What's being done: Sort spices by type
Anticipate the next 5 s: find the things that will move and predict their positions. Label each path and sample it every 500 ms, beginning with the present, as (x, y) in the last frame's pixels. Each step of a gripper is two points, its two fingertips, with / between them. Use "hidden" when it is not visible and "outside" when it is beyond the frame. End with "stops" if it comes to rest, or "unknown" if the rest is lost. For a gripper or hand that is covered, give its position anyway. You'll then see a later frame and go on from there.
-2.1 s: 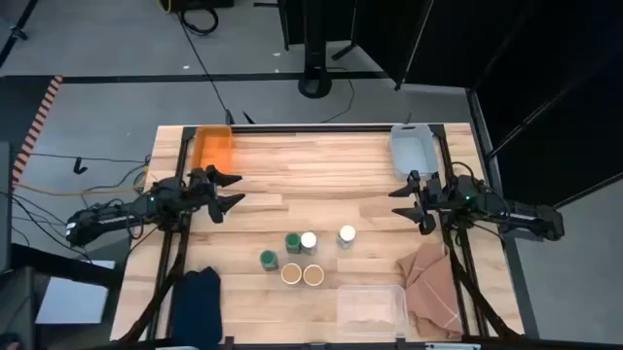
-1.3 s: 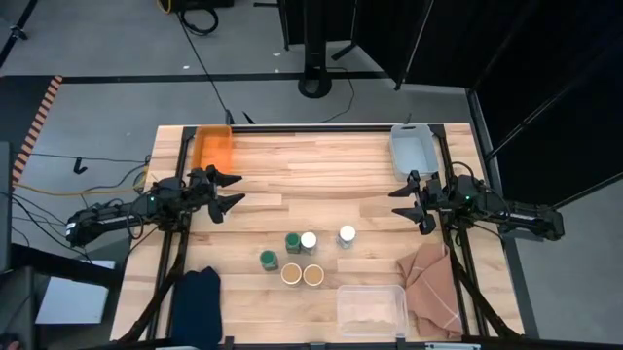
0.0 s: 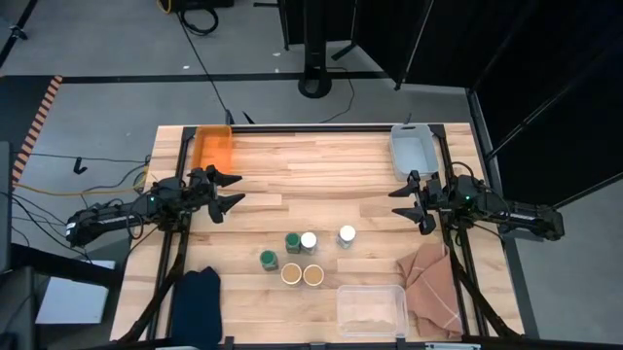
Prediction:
robot's left gripper: (242, 179)/(244, 196) (242, 178)/(244, 195) (225, 157)/(226, 174) (200, 141)/(197, 155) (213, 148)/(200, 159) (255, 146)/(240, 162) (278, 184)/(268, 200) (258, 209)/(257, 232) (262, 234)/(260, 259) (266, 242)/(264, 267) (270, 246)/(266, 270)

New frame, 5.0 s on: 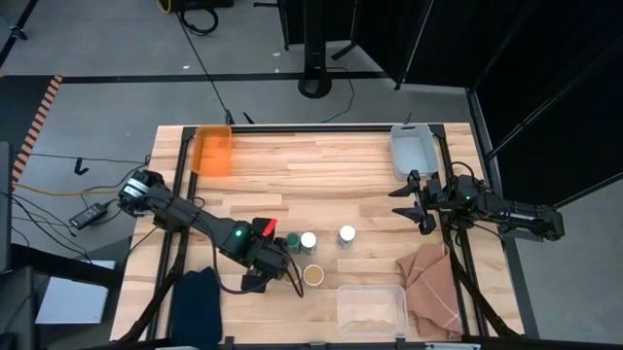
robot's left gripper: (270, 246)/(266, 270) (269, 252)/(266, 276) (271, 255)/(268, 279) (273, 257)/(271, 274) (273, 258)/(272, 271) (269, 259)/(267, 271) (271, 257)/(269, 269) (271, 252)/(270, 265) (285, 241)/(285, 255) (271, 219)/(274, 233) (266, 186)/(271, 199)
robot's right gripper: (392, 210)/(388, 195) (392, 210)/(388, 195) (392, 210)/(388, 195) (392, 210)/(388, 195) (392, 210)/(388, 195) (392, 210)/(388, 195) (392, 210)/(388, 195) (392, 210)/(388, 195) (392, 210)/(389, 195) (398, 202)/(394, 187) (403, 192)/(397, 181)

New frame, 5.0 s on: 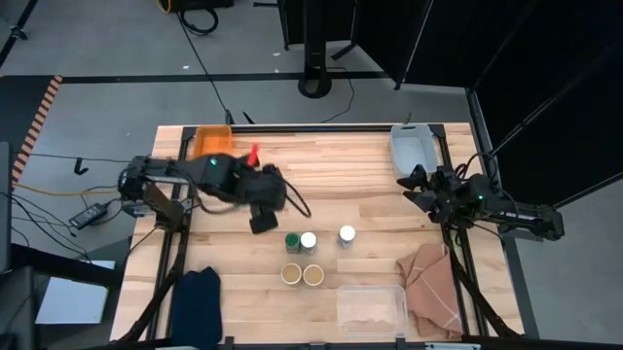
robot's left gripper: (266, 186)/(271, 199) (231, 132)/(241, 143) (204, 136)/(216, 143) (203, 146)/(215, 148) (207, 139)/(219, 140) (211, 133)/(222, 134) (218, 134)/(228, 134) (215, 135)/(226, 135) (215, 134)/(230, 135) (214, 133)/(231, 135) (216, 114)/(233, 119)

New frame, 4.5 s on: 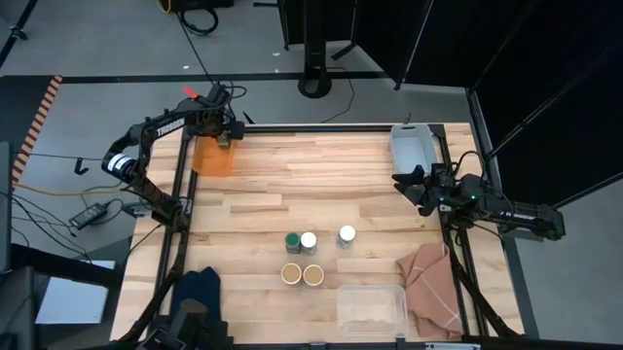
robot's left gripper: (214, 133)/(231, 135) (216, 114)/(233, 119) (238, 113)/(252, 123) (256, 145)/(264, 163) (256, 165)/(262, 186) (257, 172)/(263, 193) (257, 176)/(264, 197) (257, 175)/(264, 196) stops
robot's right gripper: (394, 185)/(392, 176) (398, 182)/(395, 174) (419, 171)/(415, 159) (394, 183)/(390, 167) (349, 229)/(343, 212) (334, 259)/(329, 243) (320, 281)/(314, 265) (319, 287)/(310, 263) (316, 290)/(308, 266) stops

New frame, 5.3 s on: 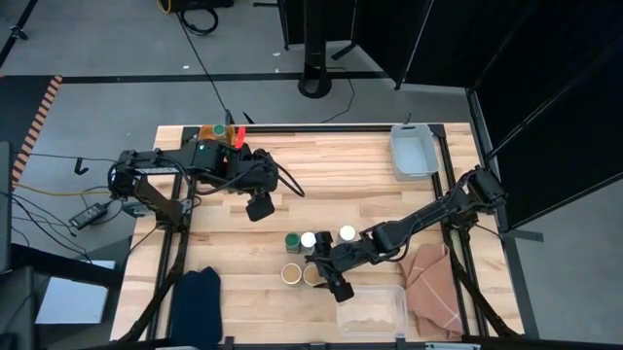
tan-lidded spice jar: (313, 276) (313, 276) (314, 274) (313, 272) (311, 272) (319, 263) (335, 236) (351, 203) (371, 167) (391, 141) (400, 131)
robot's right gripper: (314, 287)/(306, 264) (311, 291)/(304, 267) (312, 288)/(306, 268) (310, 283)/(308, 263) (308, 286)/(305, 265) (314, 277)/(311, 256) (330, 247)/(330, 224) (344, 212)/(347, 191) (360, 173)/(366, 154) (383, 144)/(393, 130) (391, 124)/(405, 114)

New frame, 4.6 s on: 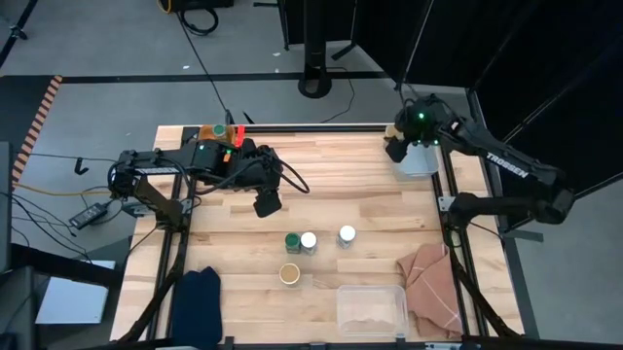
tan-lidded spice jar: (395, 136) (402, 130) (408, 123) (406, 132) (406, 135) stops
robot's left gripper: (268, 168)/(278, 188) (268, 168)/(278, 188) (268, 165)/(278, 186) (268, 165)/(278, 186) (268, 165)/(278, 186) (268, 165)/(278, 186) (277, 168)/(283, 191) (278, 207)/(278, 232) (267, 216)/(270, 242) stops
robot's right gripper: (384, 139)/(396, 126) (393, 124)/(406, 114) (397, 121)/(411, 113) (394, 129)/(407, 122) (395, 133)/(408, 126) (393, 123)/(408, 116) (390, 114)/(391, 102) (384, 169)/(377, 151) (354, 221)/(351, 201) (340, 243)/(336, 223) (342, 243)/(338, 223)

